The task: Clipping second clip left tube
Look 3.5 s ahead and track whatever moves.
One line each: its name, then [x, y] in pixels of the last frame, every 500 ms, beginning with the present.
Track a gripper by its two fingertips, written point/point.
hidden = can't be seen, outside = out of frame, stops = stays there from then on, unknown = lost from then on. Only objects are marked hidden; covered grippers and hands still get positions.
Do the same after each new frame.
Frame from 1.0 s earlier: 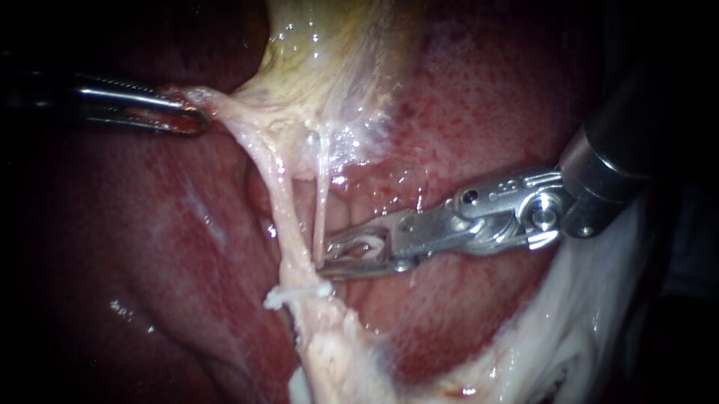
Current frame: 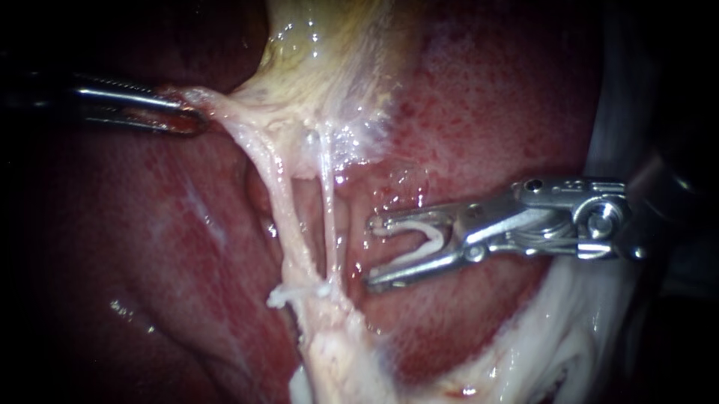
white surgical clip: [409, 245] [384, 252] [359, 260] [344, 262] [313, 276] [297, 284] [287, 290] [281, 294]
closed white surgical clip: [299, 294] [299, 294] [299, 294] [299, 294] [297, 299] [292, 308] [286, 317] [282, 322]
right gripper: [368, 224]/[366, 283] [347, 234]/[342, 288] [325, 243]/[317, 294] [313, 247]/[302, 297] [279, 261]/[272, 310] [263, 274]/[256, 313] [252, 285]/[244, 313] [246, 292]/[237, 313]

